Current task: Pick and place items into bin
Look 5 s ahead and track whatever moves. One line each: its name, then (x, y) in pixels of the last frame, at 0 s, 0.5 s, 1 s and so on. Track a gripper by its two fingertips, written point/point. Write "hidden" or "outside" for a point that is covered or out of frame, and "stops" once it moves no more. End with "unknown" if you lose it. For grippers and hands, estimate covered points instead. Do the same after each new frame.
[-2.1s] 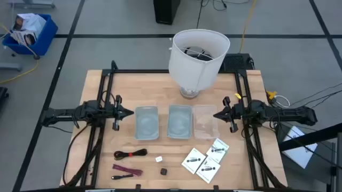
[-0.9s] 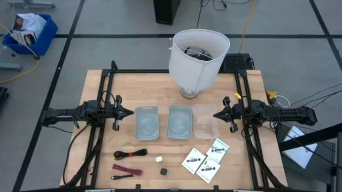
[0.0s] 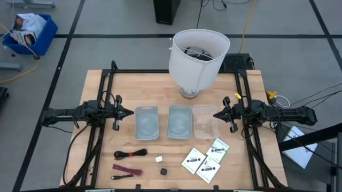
robot's left gripper: (134, 112)/(134, 113) (134, 112)/(134, 113) (134, 112)/(134, 113) (134, 112)/(134, 113) (133, 111)/(133, 112) (133, 111)/(133, 112) (134, 120)/(133, 121) (133, 119)/(132, 120) (130, 140)/(130, 141) (130, 151)/(130, 159) (128, 153)/(126, 163)
robot's right gripper: (214, 116)/(214, 116) (214, 116)/(214, 116) (214, 116)/(214, 116) (214, 116)/(214, 116) (214, 115)/(214, 115) (214, 115)/(214, 115) (213, 108)/(213, 108) stops

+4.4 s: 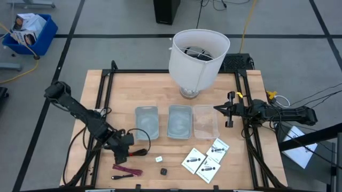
black cable bundle with red tie: (130, 154) (130, 154) (130, 154) (130, 156) (130, 157) (142, 133) (145, 119) (144, 119) (145, 120) stops
robot's left gripper: (129, 149)/(129, 155) (129, 151)/(127, 162) (130, 151)/(129, 160) (129, 153)/(129, 158) (127, 158)/(127, 159) (141, 133)/(141, 135) (143, 121)/(144, 123) (143, 121)/(144, 122) (144, 121)/(145, 122) stops

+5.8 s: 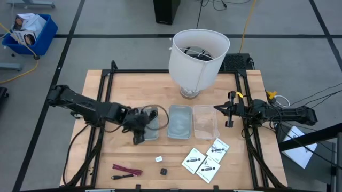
maroon cable bundle: (128, 170) (128, 170) (128, 170) (128, 170) (128, 170) (128, 170) (130, 168) (132, 163) (141, 143) (146, 125) (147, 121)
robot's left gripper: (144, 127)/(145, 132) (130, 155)/(130, 155) (125, 162)/(125, 162) (127, 169)/(127, 172) (125, 166)/(122, 176) (124, 164)/(122, 172) (123, 165)/(123, 166) (126, 164)/(125, 164) (138, 148)/(137, 149) (142, 127)/(143, 128) (140, 125)/(140, 126)

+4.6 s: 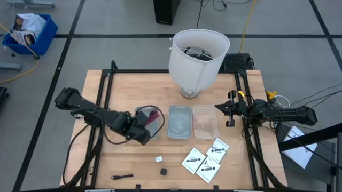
robot's left gripper: (142, 127)/(142, 128) (140, 124)/(140, 125) (141, 124)/(141, 125) (142, 125)/(145, 129) (148, 124)/(150, 132) (133, 154)/(132, 159) (126, 172)/(126, 172) (126, 171)/(126, 172) (127, 170)/(126, 180) (125, 172)/(124, 184) (126, 174)/(125, 179)

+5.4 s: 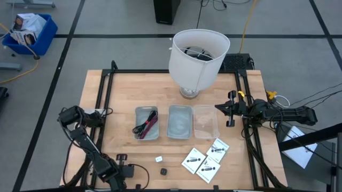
robot's left gripper: (125, 174)/(124, 175) (134, 144)/(134, 144) (146, 120)/(147, 121) (148, 122)/(149, 123) (148, 120)/(149, 125) (150, 115)/(153, 122) (138, 124)/(138, 124) (141, 150)/(141, 150) (141, 130)/(141, 131) (139, 127)/(139, 127) (139, 122)/(139, 123)
robot's right gripper: (215, 106)/(215, 106) (215, 106)/(215, 106) (215, 106)/(215, 106) (215, 106)/(215, 106) (215, 106)/(215, 106) (215, 106)/(215, 106) (215, 106)/(215, 106) (216, 106)/(216, 106) (214, 107)/(214, 107) (212, 112)/(212, 111) (192, 127)/(191, 118)

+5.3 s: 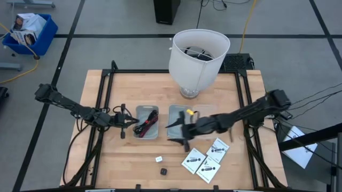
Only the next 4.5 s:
small white cube: (159, 159) (159, 159) (159, 159) (159, 159) (159, 159) (158, 159) (158, 159) (157, 159) (163, 141) (170, 124)
robot's right gripper: (167, 138)/(166, 127) (157, 152)/(155, 141) (158, 161)/(156, 151) (160, 162)/(157, 152) (157, 165)/(154, 155) (159, 164)/(156, 154) (159, 163)/(157, 156) (157, 161)/(156, 158) (164, 141)/(164, 137) (172, 121)/(173, 118)

